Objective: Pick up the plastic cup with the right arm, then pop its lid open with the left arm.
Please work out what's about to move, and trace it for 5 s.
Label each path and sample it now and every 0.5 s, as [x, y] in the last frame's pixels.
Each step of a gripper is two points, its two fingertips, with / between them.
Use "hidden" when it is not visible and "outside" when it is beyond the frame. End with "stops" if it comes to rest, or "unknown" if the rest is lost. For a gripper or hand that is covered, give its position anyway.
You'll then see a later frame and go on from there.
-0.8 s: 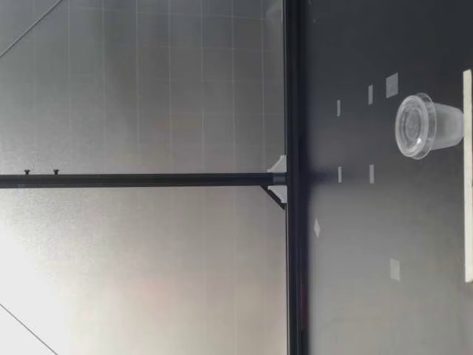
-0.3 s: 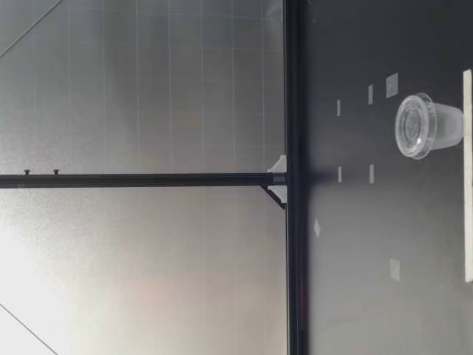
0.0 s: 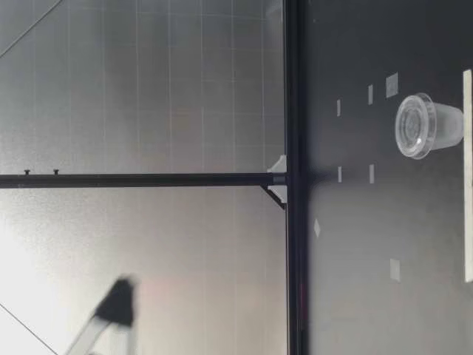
translucent plastic cup: [434, 126] [434, 126] [434, 126] [434, 126] [434, 126] [429, 119] [432, 121] [435, 125] [435, 124] [269, 123] [202, 88]
clear plastic lid: [415, 126] [415, 126] [415, 126] [415, 126] [415, 126] [414, 123] [424, 134] [429, 141] [429, 141] [253, 134] [180, 93]
left gripper: [124, 278]/[131, 280] [281, 175]/[285, 177] [324, 160]/[327, 163] [366, 146]/[369, 149] [391, 143]/[391, 146] [407, 142]/[405, 145] [416, 142]/[413, 145] [420, 145]/[418, 148] [379, 159]/[380, 163] [229, 221]/[239, 221] [145, 184]/[231, 170]
right gripper: outside [340, 41]/[350, 22] [392, 70]/[384, 55] [444, 99]/[418, 88] [460, 118]/[426, 104] [461, 122]/[430, 108] [462, 127]/[433, 115] [464, 132]/[434, 121] [464, 132]/[435, 121] [285, 129]/[284, 127] [213, 94]/[218, 107]

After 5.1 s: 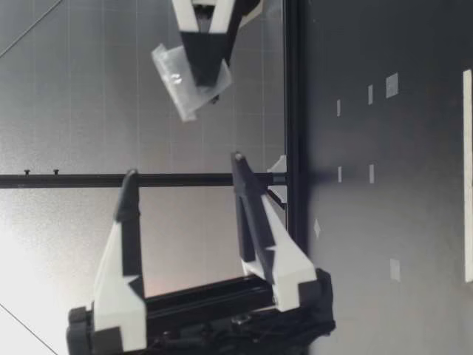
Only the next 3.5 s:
translucent plastic cup: [196, 79] [213, 86] [195, 82] [154, 71] [141, 68] [146, 70] stops
clear plastic lid: [173, 83] [158, 75] [218, 107] [329, 166] [375, 190] stops
left gripper: [132, 171]/[237, 154] [49, 159]/[165, 137] [51, 173]/[141, 153] [108, 204]/[147, 190] [133, 216]/[152, 204] stops
right gripper: [205, 86]/[211, 102] [236, 98]/[239, 112] [218, 97]/[225, 112] [168, 86]/[183, 105] [153, 82]/[169, 104] [158, 84]/[175, 105] stops

